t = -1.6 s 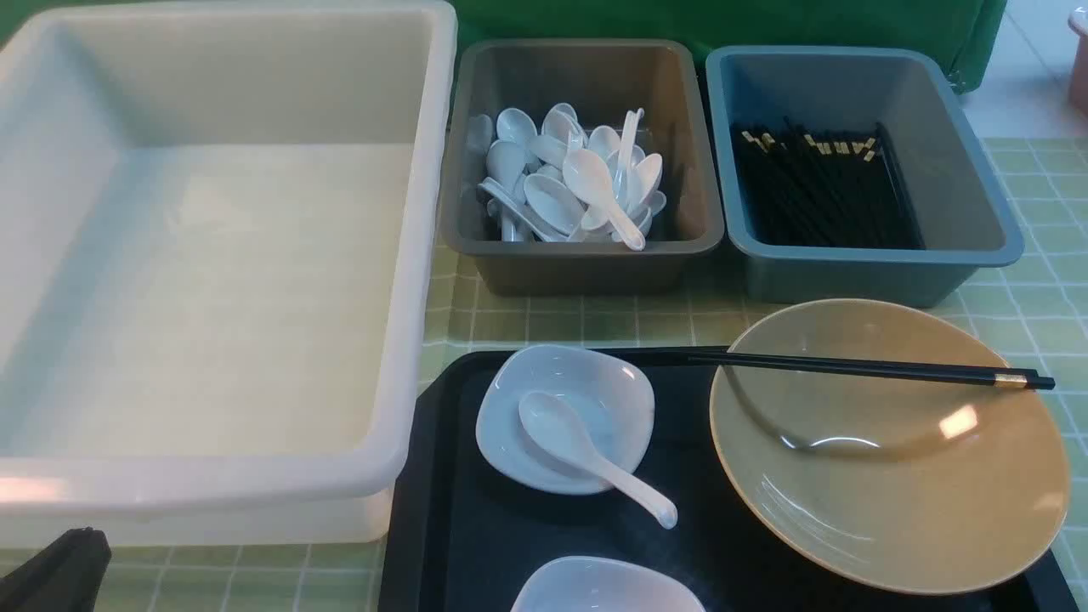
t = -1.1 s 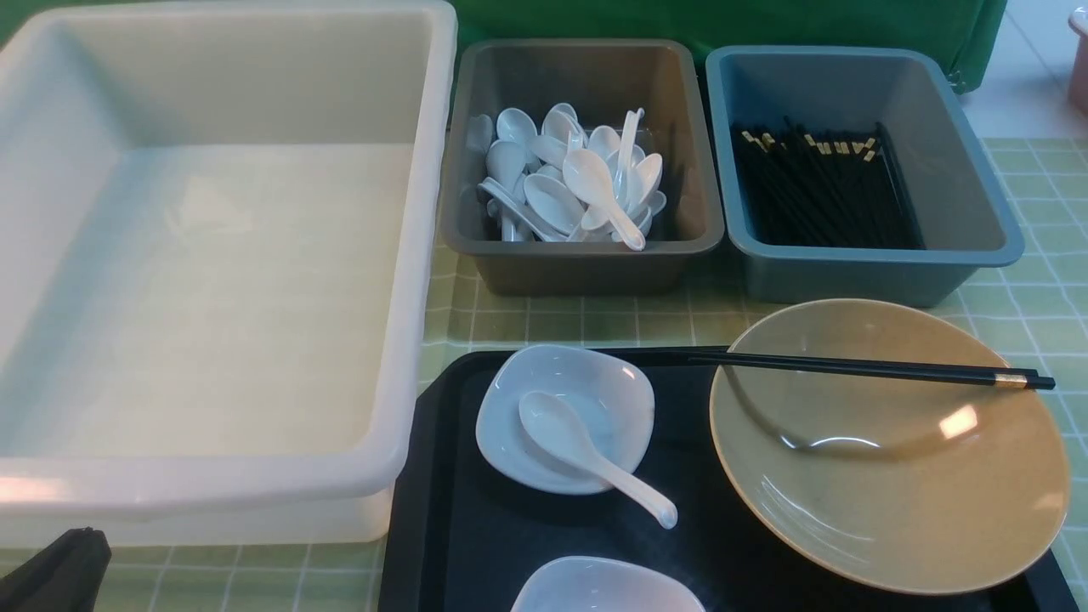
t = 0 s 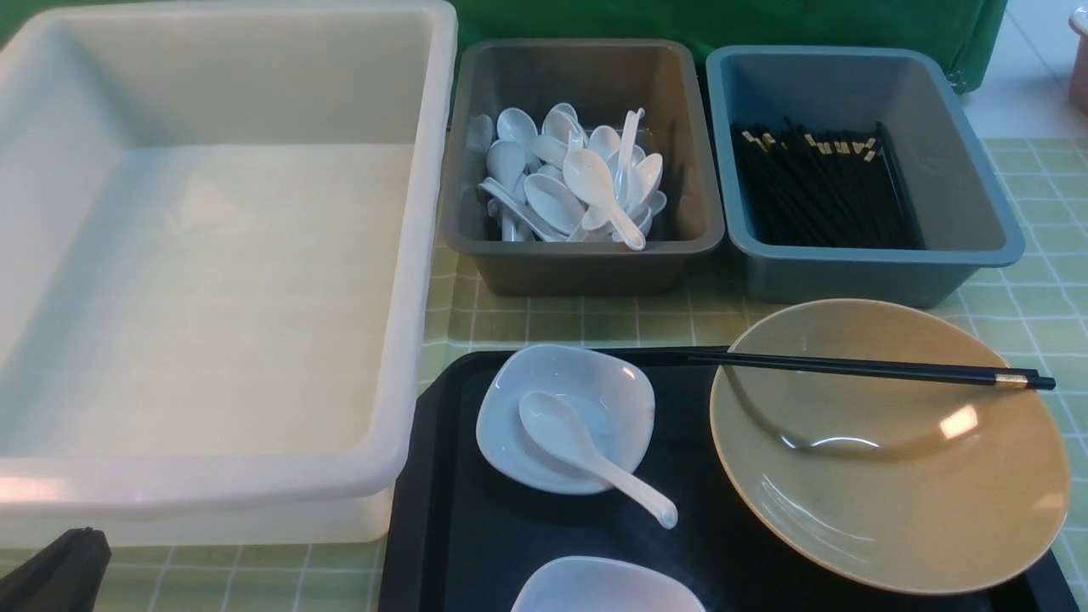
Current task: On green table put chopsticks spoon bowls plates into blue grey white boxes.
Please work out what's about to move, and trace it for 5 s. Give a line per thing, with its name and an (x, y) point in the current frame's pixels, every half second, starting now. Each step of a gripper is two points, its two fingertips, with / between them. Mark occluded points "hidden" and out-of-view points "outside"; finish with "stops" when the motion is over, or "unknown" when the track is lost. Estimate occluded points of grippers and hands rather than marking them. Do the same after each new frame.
pair of black chopsticks: (841, 365) (841, 365) (841, 365) (841, 365) (841, 365) (841, 365) (841, 365) (853, 358) (907, 267) (880, 170) (848, 189)
left gripper: (80, 532)/(102, 539) outside outside outside outside outside (371, 326)/(371, 356) (372, 322)/(372, 353) (363, 303)/(363, 335) (342, 258)/(342, 291) (344, 274)/(344, 305)
right gripper: outside outside outside outside outside outside (943, 372)/(889, 346) (909, 405)/(863, 398) (905, 270)/(869, 264) (865, 106)/(840, 88) (762, 213)/(737, 173)

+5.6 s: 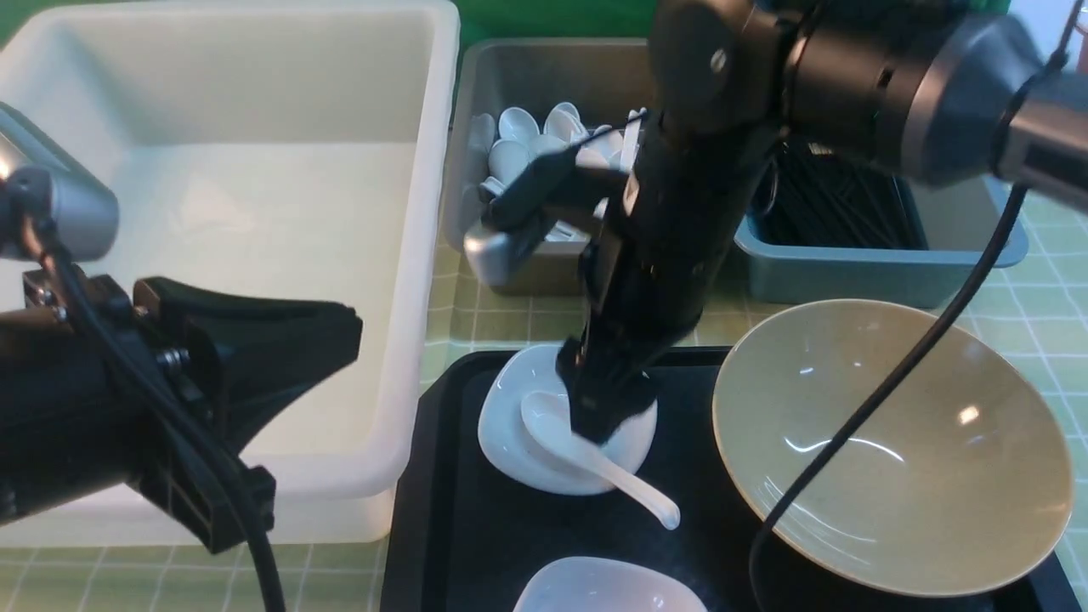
white soup spoon: (590, 454) (585, 401) (575, 287) (627, 78) (623, 111) (618, 143) (614, 175) stops
large tan bowl: (891, 449) (893, 449) (898, 449) (898, 449) (897, 449) (896, 449) (896, 449) (746, 369) (381, 106) (248, 258) (263, 274)
left gripper: (357, 318)/(357, 348) (360, 334)/(359, 365) (359, 330)/(359, 360) (332, 245)/(332, 277) (466, 299)/(473, 321) (600, 352)/(615, 365) (734, 406)/(756, 410) (599, 287)/(622, 286) (165, 74)/(190, 68) (124, 283)/(145, 272) (140, 339)/(205, 317)
right gripper: (595, 439)/(575, 377) (628, 459)/(606, 417) (634, 343)/(612, 326) (643, 146)/(622, 122) (760, 198)/(742, 169) (878, 249)/(862, 216) (996, 301)/(983, 264) (981, 269)/(969, 229) (947, 191)/(939, 149) (928, 205)/(919, 164) (932, 245)/(922, 203)

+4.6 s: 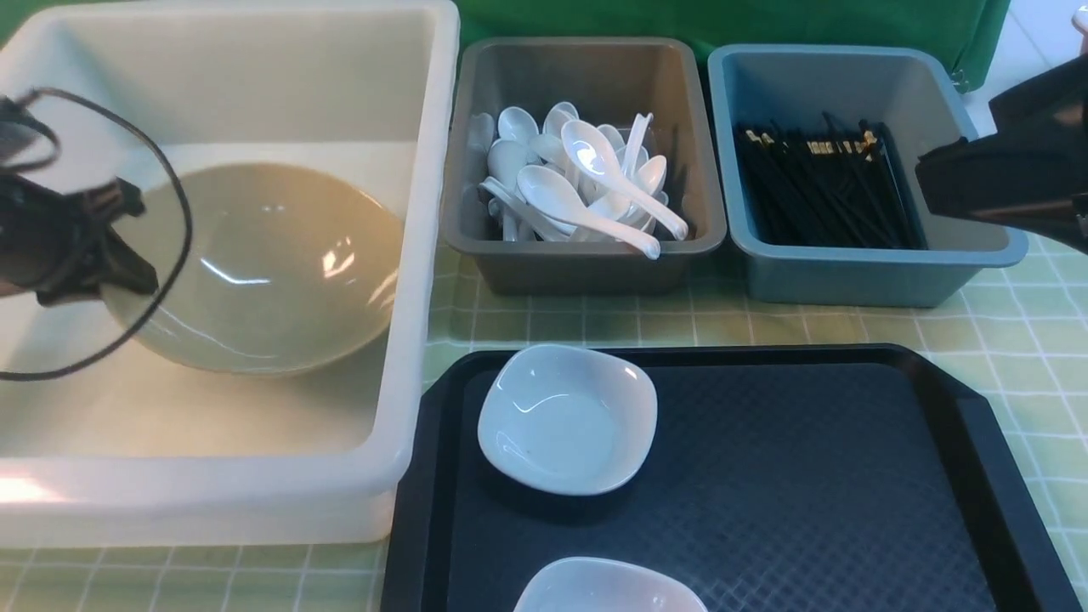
small white dish: (607, 605) (612, 605) (612, 605) (612, 605) (612, 605) (612, 605) (603, 510) (593, 391) (208, 190) (19, 245) (28, 315)
left gripper: (136, 296)/(156, 286) (141, 350)/(218, 325) (206, 265)/(301, 248) (384, 257)/(485, 258) (537, 550)/(599, 556) (552, 607)/(582, 610) (544, 489)/(567, 490) (531, 341)/(553, 338) (131, 155)/(139, 151) outside outside
right gripper: (928, 207)/(918, 167) (933, 255)/(923, 212) (910, 288)/(923, 214) (891, 315)/(923, 216) (891, 315)/(922, 216) (895, 329)/(926, 228) (895, 331)/(925, 229) (893, 328)/(924, 226) (889, 323)/(919, 221) (882, 302)/(914, 202) (881, 299)/(913, 199)

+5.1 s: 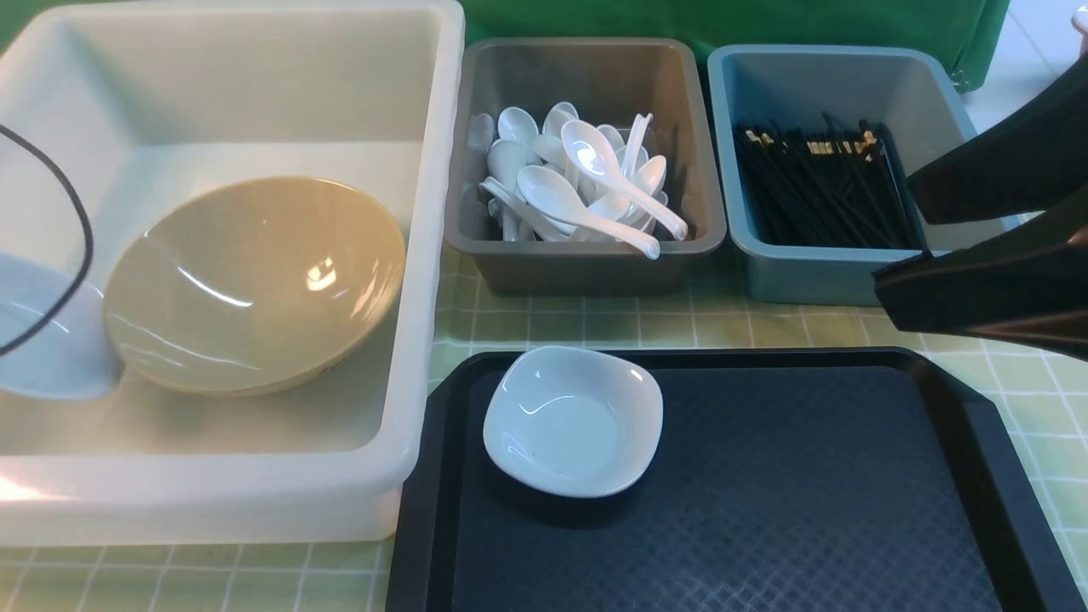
small white dish: (34, 326) (45, 362) (47, 376) (46, 381) (46, 381) hidden hidden hidden hidden hidden (46, 381)
small white dish: (573, 422) (573, 422) (573, 422) (573, 422) (573, 422) (573, 421) (572, 421) (571, 420) (607, 434) (661, 456) (650, 371)
left gripper: outside (0, 332)/(7, 258) outside outside (530, 347)/(605, 381) (525, 347)/(599, 382) (517, 348)/(587, 383) (508, 348)/(576, 384) (542, 381)/(589, 408) (593, 410)/(612, 420) (576, 325)/(596, 332)
right gripper: (881, 299)/(913, 199) (882, 302)/(914, 202) (883, 305)/(915, 204) (884, 306)/(915, 206) (884, 306)/(915, 206) (883, 310)/(913, 209) (881, 315)/(909, 214) (879, 321)/(906, 219) (882, 333)/(909, 226) stops

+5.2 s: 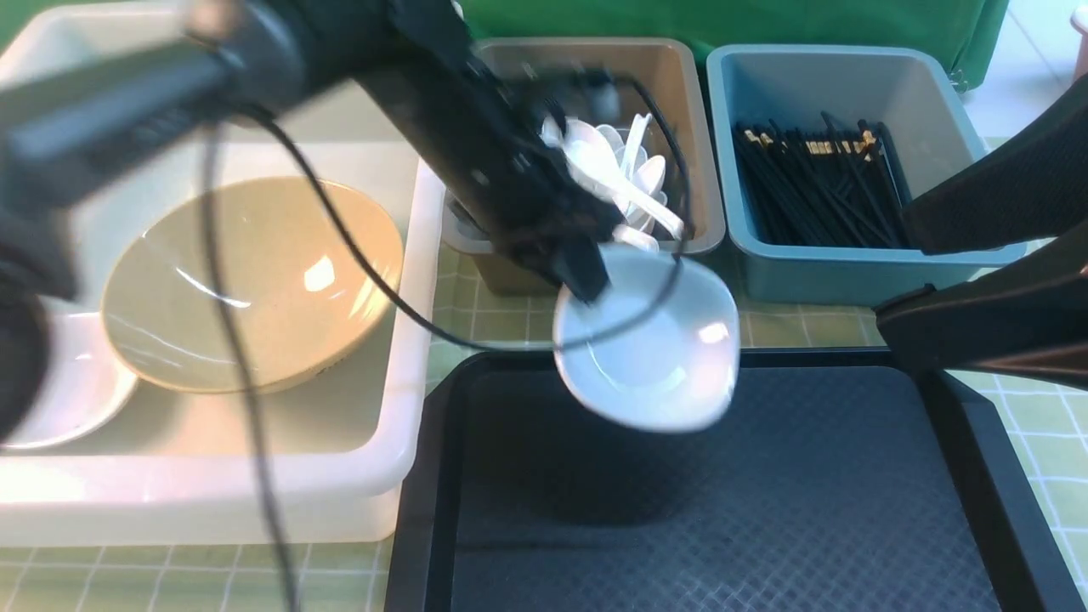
small white dish: (46, 381) (46, 381) (46, 381) (51, 382) (68, 384) stops
small white dish: (646, 337) (223, 258) (38, 276) (24, 343) (51, 369) (68, 377) stops
left gripper: (569, 291)/(590, 297) outside outside outside (0, 359)/(7, 332) (0, 297)/(0, 255) (241, 78)/(316, 71) (348, 148)/(381, 133) (194, 564)/(192, 598) (163, 597)/(178, 608) (113, 585)/(137, 588)
right gripper: (884, 337)/(911, 229) (879, 323)/(906, 219) (874, 313)/(902, 210) (870, 306)/(899, 204) (870, 306)/(899, 204) (870, 306)/(899, 204) (862, 277)/(898, 180) (945, 269)/(971, 209) outside outside outside

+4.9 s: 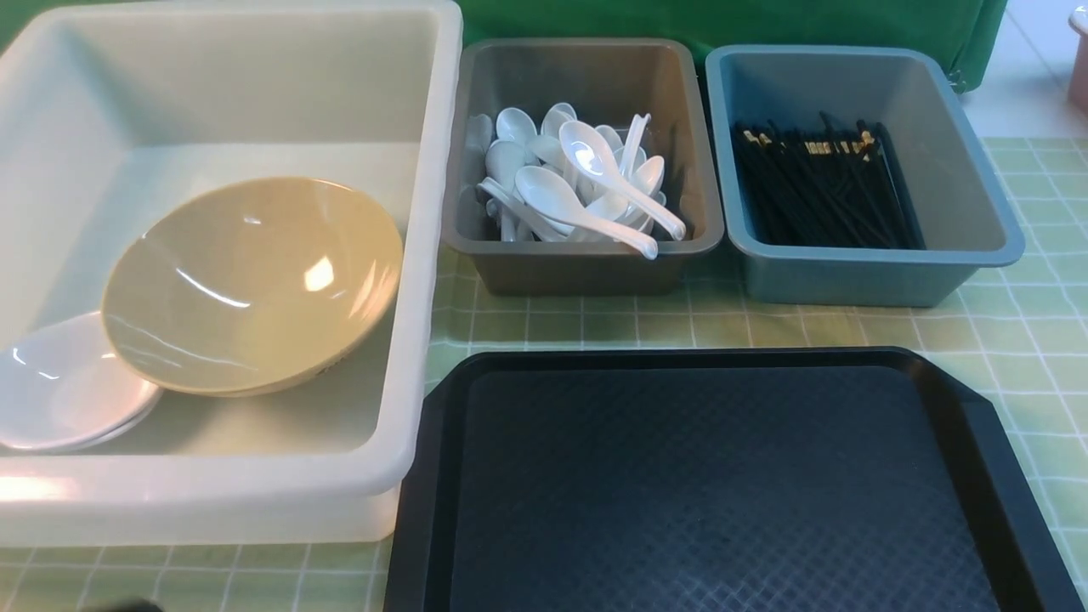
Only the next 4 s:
left gripper: (133, 607)/(156, 609) (40, 498)/(68, 507) (85, 535)/(109, 542) stops

